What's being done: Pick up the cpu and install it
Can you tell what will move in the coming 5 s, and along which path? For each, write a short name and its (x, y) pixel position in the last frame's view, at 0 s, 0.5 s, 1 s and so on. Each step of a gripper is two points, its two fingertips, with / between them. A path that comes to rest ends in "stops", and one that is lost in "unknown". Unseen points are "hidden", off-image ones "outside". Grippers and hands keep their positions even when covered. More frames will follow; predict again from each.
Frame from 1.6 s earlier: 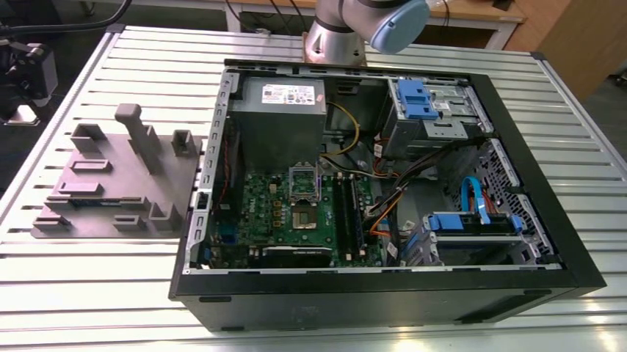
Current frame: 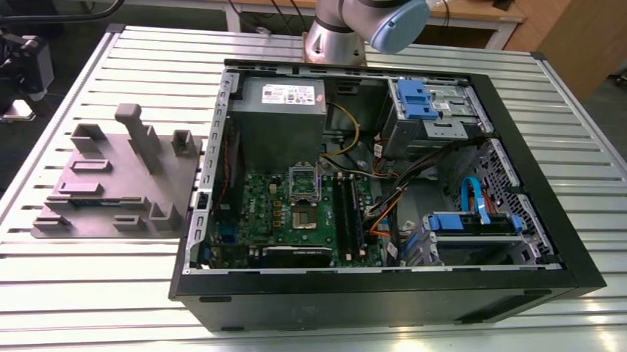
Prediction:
silver square CPU: (19, 110) (17, 108) (17, 105) (17, 104) (17, 104) (15, 102) (13, 100) (12, 98) (10, 96) stops
gripper: (44, 119)/(13, 118) (42, 116)/(11, 115) (42, 114)/(11, 113) (43, 113)/(11, 112) (42, 112)/(11, 111) (41, 111)/(9, 109) (39, 109)/(7, 107) (38, 107)/(5, 105) (37, 105)/(4, 104) stops

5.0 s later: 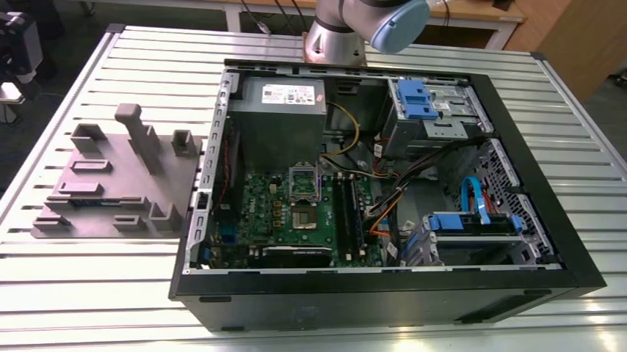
silver square CPU: (8, 93) (6, 90) (4, 88) (2, 85) (1, 82) (1, 81) (2, 81) (2, 81) (3, 80) (5, 80) (9, 80)
gripper: (34, 102)/(1, 101) (32, 100)/outside (30, 97)/outside (28, 95)/outside (25, 91)/outside (25, 91)/outside (26, 90)/outside (27, 91)/outside (28, 91)/outside (32, 91)/outside (35, 91)/(1, 89)

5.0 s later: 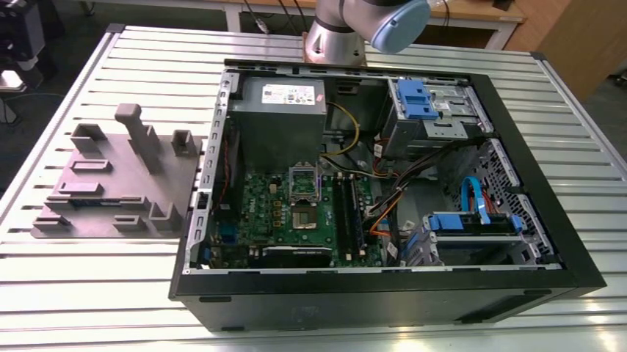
silver square CPU: (9, 80) (10, 80) (11, 80) (13, 80) (15, 80) (16, 80) (18, 80) (20, 80) stops
gripper: (35, 91)/(1, 89) (37, 91)/(3, 89) (38, 91)/(4, 89) (39, 91)/(5, 89) (41, 91)/(7, 89) (42, 91)/(8, 89) (44, 91)/(10, 89) (45, 91)/(11, 89) stops

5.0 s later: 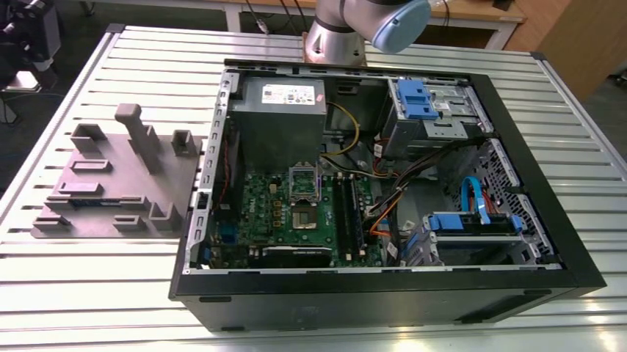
silver square CPU: (24, 81) (25, 81) (26, 81) (28, 81) (30, 81) (31, 81) (32, 81) (34, 81) stops
gripper: (50, 91)/(16, 90) (51, 91)/(17, 90) (53, 91)/(19, 90) (54, 91)/(21, 90) (56, 91)/(22, 90) (57, 91)/(23, 90) (58, 91)/(25, 90) stops

